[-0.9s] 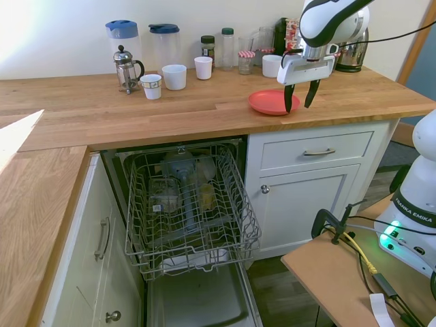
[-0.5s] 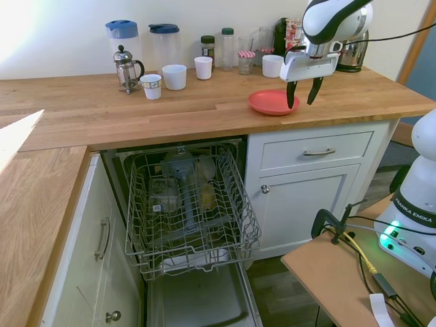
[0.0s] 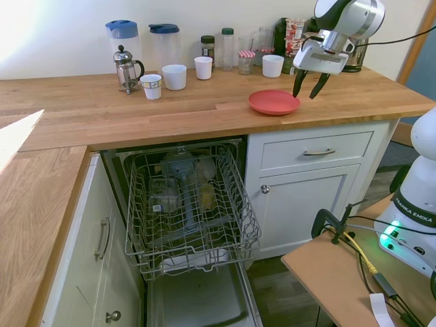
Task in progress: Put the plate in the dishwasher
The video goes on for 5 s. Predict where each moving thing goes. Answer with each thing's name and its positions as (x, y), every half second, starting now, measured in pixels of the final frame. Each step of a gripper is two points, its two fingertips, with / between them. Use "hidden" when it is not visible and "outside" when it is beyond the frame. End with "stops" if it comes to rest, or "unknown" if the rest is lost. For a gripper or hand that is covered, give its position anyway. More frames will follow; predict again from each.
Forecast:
red plate: (274, 102) (274, 102) (274, 102) (272, 102) (268, 102) (252, 97) (219, 80) (207, 96) (194, 158) (182, 189) (173, 220)
gripper: (311, 97)/(295, 96) (304, 105)/(288, 100) (302, 106)/(288, 100) (297, 107)/(289, 104) (294, 105)/(292, 104) (273, 94)/(273, 94) (244, 69)/(244, 69) (223, 75)/(223, 75) (201, 122)/(201, 122) (187, 158)/(187, 158) (179, 194)/(179, 194)

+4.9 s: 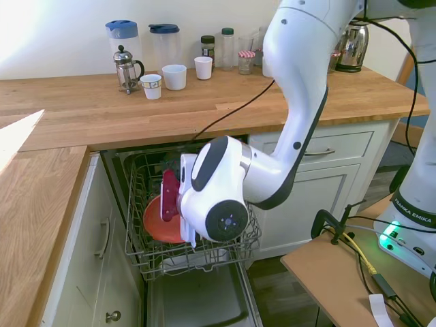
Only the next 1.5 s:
red plate: (174, 218) (172, 224) (174, 234) (174, 236)
gripper: (180, 189)/(180, 190) (180, 195)/(180, 195) (188, 209)/(188, 209) (182, 214)/(180, 225)

